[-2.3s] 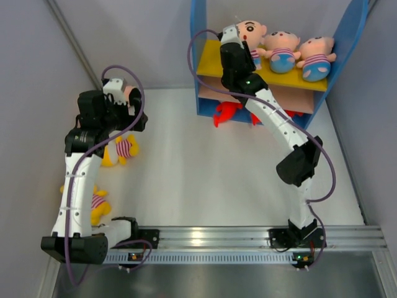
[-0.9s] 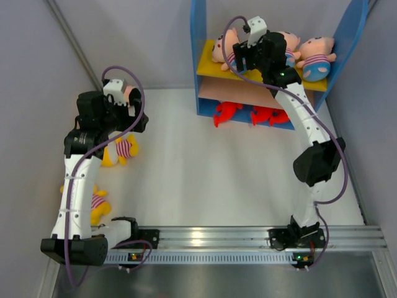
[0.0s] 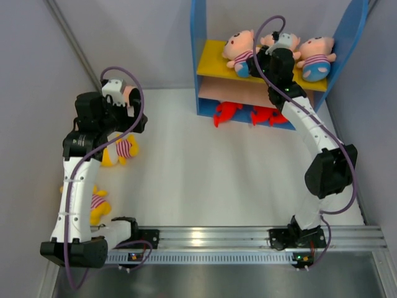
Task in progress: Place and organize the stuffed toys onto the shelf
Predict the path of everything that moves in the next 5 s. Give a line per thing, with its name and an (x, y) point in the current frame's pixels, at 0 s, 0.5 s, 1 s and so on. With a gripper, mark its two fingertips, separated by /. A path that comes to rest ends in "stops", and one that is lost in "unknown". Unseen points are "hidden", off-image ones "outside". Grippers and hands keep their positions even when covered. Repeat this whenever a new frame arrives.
pink doll with blue shorts: (125, 101) (125, 101) (125, 101) (124, 101) (125, 103) (139, 114) (148, 130) (146, 143) (156, 138) (173, 124) (180, 105)
robot's left gripper: (123, 115)/(146, 118) (122, 117)/(145, 120) (115, 120)/(136, 126) (113, 100)/(130, 108) (118, 110)/(119, 110) (128, 123)/(130, 124) (141, 143)/(144, 145) (139, 155)/(141, 157) (142, 156)/(146, 160) (136, 136)/(154, 152) (136, 119)/(153, 140)
robot's right gripper: (249, 60)/(249, 60) (250, 60)/(257, 63) (252, 55)/(271, 59) (253, 59)/(275, 58) (252, 68)/(275, 65) (217, 94)/(236, 75) (171, 146)/(179, 119) (148, 146)/(149, 133) (153, 141)/(153, 138) (179, 126)/(180, 124) (192, 98)/(192, 94)

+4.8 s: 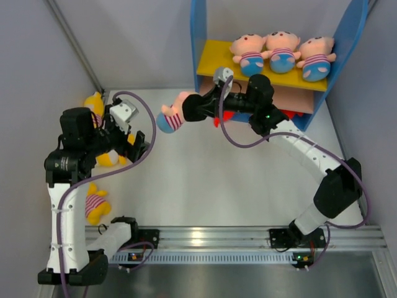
pink doll with blue shorts: (181, 111) (179, 96) (174, 90) (172, 77) (210, 59) (220, 51) (218, 52) stops
robot's left gripper: (131, 127)/(151, 144) (140, 103)/(157, 125) (153, 100)/(163, 121) (157, 97)/(157, 97) (205, 83)/(206, 84) (208, 59)/(208, 60) (205, 67)/(205, 67) (206, 66)/(208, 70) (194, 65)/(205, 81) (182, 77)/(202, 95) (106, 138)/(128, 146)
robot's right gripper: (191, 107)/(192, 104) (191, 92)/(191, 88) (186, 84)/(186, 80) (183, 85)/(190, 64) (254, 72)/(282, 60) (277, 92)/(305, 88) (276, 99)/(304, 92) (269, 107)/(295, 100) (265, 111)/(290, 103) (261, 113)/(285, 105) (251, 123)/(273, 113)

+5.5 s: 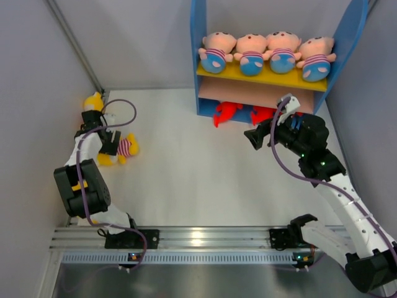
yellow plush in striped shirt: (115, 151) (114, 148) (138, 147) (156, 147) (160, 149) (200, 139) (257, 116) (279, 106) (288, 97) (289, 94) (291, 94)
robot's left gripper: (94, 150)/(112, 153) (107, 151)/(107, 151) (129, 141)/(129, 141) (148, 148)/(148, 148) (148, 149)/(148, 149) (135, 137)/(152, 149) (133, 139)/(151, 149) (132, 139)/(150, 149) (131, 139)/(149, 149) (125, 142)/(144, 151) (85, 176)/(106, 180)
robot's right gripper: (245, 131)/(264, 120) (237, 133)/(255, 121) (187, 145)/(198, 127) (165, 147)/(175, 130) (165, 152)/(170, 146) (212, 146)/(213, 146) (273, 113)/(274, 113) (286, 108)/(287, 109) (292, 104)/(293, 104) (291, 97)/(303, 106) (286, 99)/(307, 107)

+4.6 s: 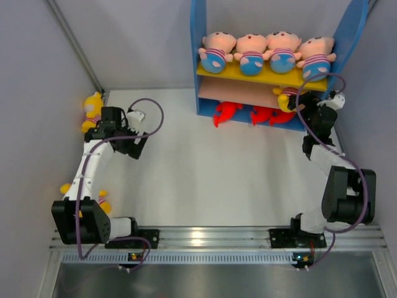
yellow plush in striped shirt: (86, 199) (86, 199) (86, 196) (137, 148) (149, 130) (149, 130) (151, 131) (187, 125) (227, 108) (249, 99) (254, 93)
robot's left gripper: (120, 145)/(139, 154) (73, 184)/(95, 186) (86, 193)/(86, 193) (133, 141)/(134, 141) (143, 126)/(143, 126) (144, 126)/(144, 126) (137, 125)/(143, 130) (131, 126)/(145, 135) stops
robot's right gripper: (292, 96)/(306, 106) (281, 101)/(302, 107) (272, 102)/(296, 104) (219, 126)/(238, 114) (171, 164)/(181, 141) (151, 157)/(158, 138) (155, 145)/(155, 144) (190, 139)/(191, 138) (234, 122)/(234, 121) (251, 106)/(251, 106) (254, 95)/(254, 94)

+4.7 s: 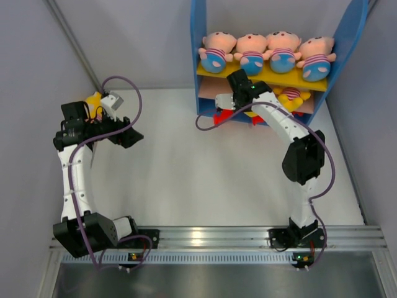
yellow plush in striped shirt: (253, 97) (254, 91) (254, 89) stops
yellow plush in striped shirt: (93, 114) (93, 114) (93, 114) (93, 114) (93, 114) (100, 117) (116, 124) (131, 131) (162, 155) (172, 158) (169, 149)
robot's left gripper: (130, 127)/(143, 136) (129, 127)/(142, 136) (128, 127)/(142, 136) (122, 135)/(137, 140) (96, 131)/(114, 135) (86, 117)/(104, 121) (95, 124)/(95, 124) (128, 137)/(129, 137) (159, 158)/(159, 160) (159, 166)/(159, 167) (154, 152)/(156, 158)
robot's right gripper: (255, 104)/(255, 103) (255, 91)/(255, 90) (253, 104)/(255, 87) (253, 104)/(256, 83) (250, 98)/(254, 75) (250, 108)/(252, 85) (243, 110)/(244, 87) (193, 116)/(210, 97) (179, 132)/(193, 116) (187, 159)/(188, 135) (179, 148)/(179, 147)

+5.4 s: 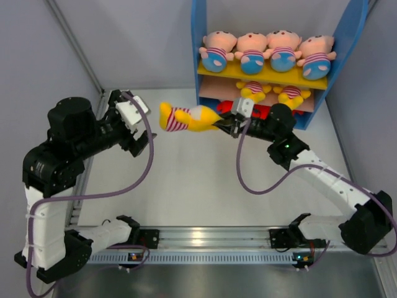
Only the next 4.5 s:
yellow plush in striped shirt: (189, 118) (196, 112) (197, 113) (199, 106) (201, 99) (206, 92) (211, 88) (213, 86) (215, 83) (217, 81)
robot's left gripper: (139, 110)/(156, 134) (157, 118)/(166, 145) (166, 118)/(172, 143) (175, 129)/(176, 131) (175, 102)/(176, 103) (197, 100)/(198, 101) (198, 84)/(199, 85) (199, 90)/(200, 91) (202, 103)/(202, 104) (207, 92)/(207, 93)
robot's right gripper: (207, 120)/(208, 119) (217, 112)/(217, 110) (216, 116)/(216, 114) (214, 118)/(215, 116) (228, 117)/(243, 94) (266, 111)/(292, 99) (267, 111)/(294, 98) (271, 115)/(299, 100) (270, 118)/(297, 101) (271, 120)/(297, 102)

